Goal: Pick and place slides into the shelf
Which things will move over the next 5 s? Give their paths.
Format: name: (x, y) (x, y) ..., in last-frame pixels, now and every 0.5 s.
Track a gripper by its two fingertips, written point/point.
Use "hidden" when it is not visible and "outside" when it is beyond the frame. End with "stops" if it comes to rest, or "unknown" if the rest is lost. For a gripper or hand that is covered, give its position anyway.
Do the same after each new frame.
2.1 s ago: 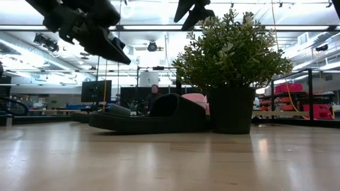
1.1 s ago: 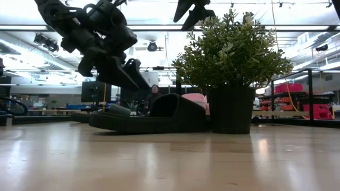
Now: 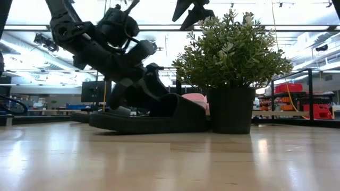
black slide sandal: (151, 117) (151, 112) (120, 92) (123, 63) (126, 34) (134, 17) (149, 20) (165, 23) (174, 25) stops
robot's left gripper: (171, 98)/(165, 108) (163, 108)/(162, 108) (136, 86)/(136, 86) (118, 44)/(118, 44) (127, 15)/(127, 15) (137, 13)/(137, 13) (156, 18)/(156, 18) (172, 19)/(173, 20) (171, 21)/(171, 21) (167, 24)/(167, 24) (168, 24)/(168, 24)
robot's right gripper: (172, 20)/(179, 29) (172, 21)/(179, 29) (174, 23)/(181, 31) (174, 23)/(182, 32) (166, 11)/(173, 21) (181, 5)/(186, 16) (191, 17)/(195, 28) (192, 27)/(196, 36) (195, 31)/(199, 39) (193, 30)/(197, 38) (191, 28)/(195, 36)

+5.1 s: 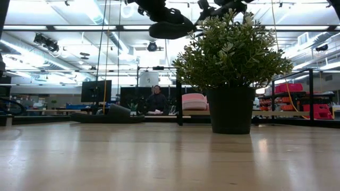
black slide sandal: (173, 28) (173, 29) (183, 31) (206, 37) (223, 51) (236, 70) (242, 84) (238, 88) (238, 90) (239, 91) (238, 94)
robot's left gripper: (169, 24)/(170, 24) (168, 26)/(168, 26) (171, 25)/(173, 25) (170, 30)/(173, 31) (164, 43)/(166, 44) (163, 44)/(165, 45) (162, 47)/(164, 47) stops
robot's right gripper: (190, 28)/(194, 36) (191, 31)/(193, 35) (194, 32)/(194, 33) (204, 35)/(205, 37) (229, 50)/(230, 51) (242, 60)/(243, 61) (239, 74)/(241, 75) (234, 77)/(236, 79) (234, 79)/(235, 80) (235, 82)/(236, 83) (235, 90)/(237, 91)

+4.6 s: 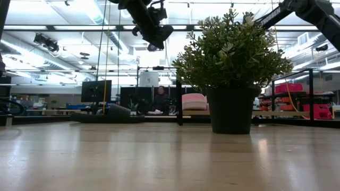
black slide sandal: (239, 92) (238, 94) (246, 98) (246, 98) (247, 99) (251, 101) (253, 103) stops
robot's left gripper: (161, 48)/(163, 48) (161, 47)/(163, 48) (161, 47)/(163, 48) (162, 47)/(163, 48) (162, 48)/(163, 48) (162, 48)/(163, 48) (162, 48)/(163, 48) (163, 50)/(164, 50) (165, 51)/(166, 52) (165, 50)/(167, 51) (169, 48)/(170, 48)
robot's right gripper: (235, 82)/(236, 83) (236, 92)/(237, 93) (236, 95)/(237, 96) (233, 94)/(234, 95) (234, 95)/(236, 97) (232, 95)/(236, 98) (233, 96)/(237, 99) (234, 96)/(239, 98) (249, 97)/(250, 97) (251, 96)/(251, 96) (241, 95)/(241, 95)

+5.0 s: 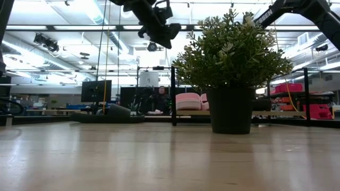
black slide sandal: (108, 115) (108, 115) (108, 115) (108, 115) (108, 115) (108, 115) (108, 115) (108, 115) (108, 113) (122, 77) (133, 48)
robot's left gripper: (169, 48)/(170, 48) (169, 40)/(171, 40) (159, 15)/(161, 14) (137, 27)/(139, 26) (121, 70)/(124, 68) (110, 95)/(113, 92) (104, 106)/(112, 101) (112, 110)/(121, 103) (122, 104)/(122, 103) (131, 60)/(131, 59) (138, 33)/(138, 33)
robot's right gripper: (241, 95)/(241, 95) (229, 87)/(229, 88) (189, 57)/(190, 59) (165, 39)/(168, 46) (163, 41)/(167, 48) (162, 42)/(167, 49) (162, 41)/(166, 49) (160, 40)/(164, 47) (160, 41)/(165, 48) (162, 42)/(167, 49) (160, 24)/(164, 31)

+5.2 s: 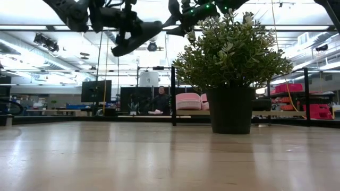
black slide sandal: (137, 38) (138, 38) (139, 37) (139, 37) (137, 36) (139, 36) (141, 36) (143, 35) (154, 40) (199, 63) (224, 70)
robot's left gripper: (142, 22)/(142, 21) (144, 17)/(144, 17) (146, 19)/(146, 19) (144, 20)/(144, 19) (142, 20)/(143, 19) (144, 19)/(144, 19) (145, 18)/(145, 17) (147, 20)/(148, 13) (150, 20)/(151, 8) (151, 21)/(153, 10) (151, 22)/(153, 11)
robot's right gripper: (162, 25)/(167, 31) (162, 18)/(166, 26) (163, 12)/(168, 22) (165, 15)/(169, 23) (162, 15)/(165, 24) (160, 15)/(163, 24) (161, 18)/(162, 21) (161, 19)/(162, 21) (168, 19)/(169, 21) (204, 21)/(205, 23) (234, 42)/(235, 43)

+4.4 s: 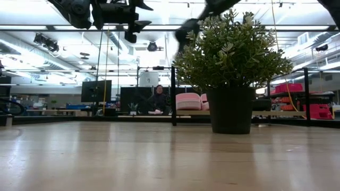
black slide sandal: (194, 61) (219, 69) (244, 76) (264, 83) (265, 85) (267, 88) (267, 88) (268, 87) (267, 85) (269, 86) (272, 90)
robot's left gripper: (151, 21)/(152, 9) (151, 22)/(153, 11) (151, 21)/(153, 11) (152, 23)/(153, 13) (152, 23)/(153, 13) (152, 23)/(153, 14) (152, 24)/(153, 14) (152, 23)/(153, 15) (151, 23)/(153, 15) (150, 25)/(151, 17) (150, 25)/(151, 18)
robot's right gripper: (195, 21)/(196, 22) (233, 41)/(235, 42) (243, 62)/(245, 63) (250, 65)/(251, 66) (252, 71)/(253, 72) (253, 77)/(254, 78) (254, 78)/(255, 78) (253, 79)/(254, 79) (255, 87)/(257, 87) (254, 88)/(256, 88) (253, 88)/(254, 88)

